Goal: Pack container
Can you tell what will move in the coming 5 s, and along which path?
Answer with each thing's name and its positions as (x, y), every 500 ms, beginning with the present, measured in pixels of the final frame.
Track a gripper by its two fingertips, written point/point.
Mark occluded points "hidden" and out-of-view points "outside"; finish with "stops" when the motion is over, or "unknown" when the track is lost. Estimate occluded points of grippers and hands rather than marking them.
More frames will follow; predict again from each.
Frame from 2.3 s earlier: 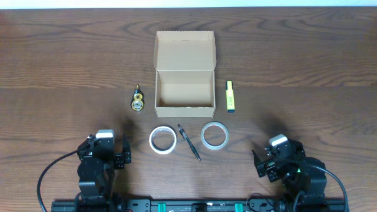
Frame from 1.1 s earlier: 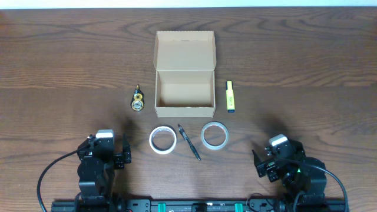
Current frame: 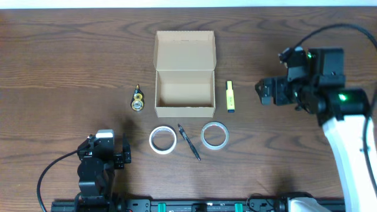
yellow highlighter: (230, 97) (230, 97) (230, 97) (230, 97) (232, 96) (236, 93) (240, 91) (223, 74) (197, 80) (193, 89) (191, 93)
robot's right gripper: (255, 85)/(286, 82) (232, 89)/(258, 85) (226, 93)/(251, 94) (219, 94)/(245, 92) (223, 97)/(242, 96) (233, 96)/(238, 96) (237, 96)/(242, 96) (221, 70)/(227, 69) (190, 84)/(194, 81) (193, 89)/(198, 87) (191, 95)/(198, 91)

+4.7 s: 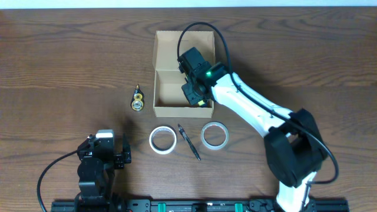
yellow highlighter: (194, 91) (190, 95) (185, 99) stops
clear tape roll: (214, 135) (214, 135) (214, 135) (214, 135) (214, 135) (215, 136) (216, 136) (217, 137) (219, 139) (220, 131) (209, 101)
robot's right gripper: (193, 93)/(198, 91) (191, 94)/(198, 90) (182, 89)/(198, 80) (187, 85)/(215, 70) (219, 116)/(248, 105) (225, 148)/(250, 139) (220, 140)/(243, 136) (225, 142)/(239, 140) (232, 140)/(232, 140) (234, 134)/(235, 134) (221, 91)/(221, 91)

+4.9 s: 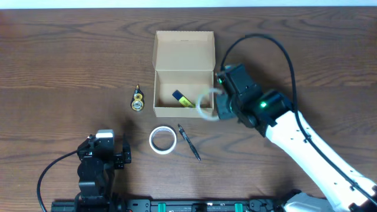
clear tape roll: (212, 104) (196, 88) (191, 91) (190, 97) stops
robot's right gripper: (225, 101)/(226, 101) (207, 82)/(207, 82) (200, 81)/(200, 81) (197, 87)/(197, 86) (197, 90)/(197, 89) (194, 91)/(198, 84) (188, 84)/(195, 73) (200, 113)/(216, 92) (210, 158)/(225, 137) (197, 164)/(211, 142) (189, 158)/(202, 141)

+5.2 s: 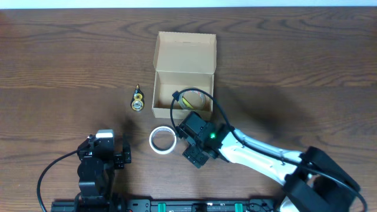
robot's right gripper: (190, 158)/(202, 142) (192, 154)/(199, 145) (197, 151)/(197, 151) (203, 153)/(203, 153) (194, 123)/(194, 123) (191, 94)/(191, 94) (196, 94)/(196, 93) (195, 101)/(196, 100) (188, 99)/(195, 90) (181, 97)/(201, 73) (212, 112)/(240, 92)

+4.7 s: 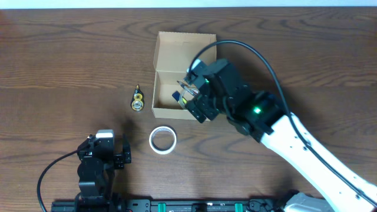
robot's left gripper: (92, 136)/(123, 136) (92, 136)/(123, 136) (92, 136)/(123, 136) (92, 136)/(123, 136) (92, 136)/(123, 136) (92, 136)/(123, 136) (92, 136)/(123, 136) (92, 136)/(123, 136) (88, 130)/(120, 130) (76, 96)/(112, 94) (85, 89)/(118, 85)
robot's right gripper: (189, 103)/(213, 79) (234, 129)/(264, 113) (254, 137)/(286, 130) (255, 141)/(285, 136) stops

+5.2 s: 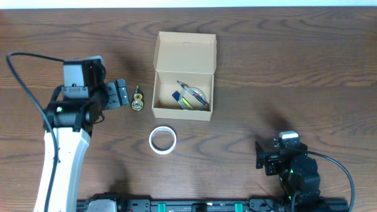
black and yellow correction tape: (137, 98) (137, 98) (137, 98) (137, 98) (137, 98) (137, 98) (137, 98) (136, 98) (134, 97) (132, 94) (133, 87)
robot's left gripper: (93, 93)/(124, 88) (104, 99)/(132, 95) (115, 94)/(142, 92) (119, 99)/(145, 100) (121, 103)/(147, 103) (122, 105)/(147, 105) (117, 105)/(143, 105) (118, 104)/(142, 104) (122, 107)/(140, 107) (126, 105)/(137, 105) (126, 93)/(137, 93)

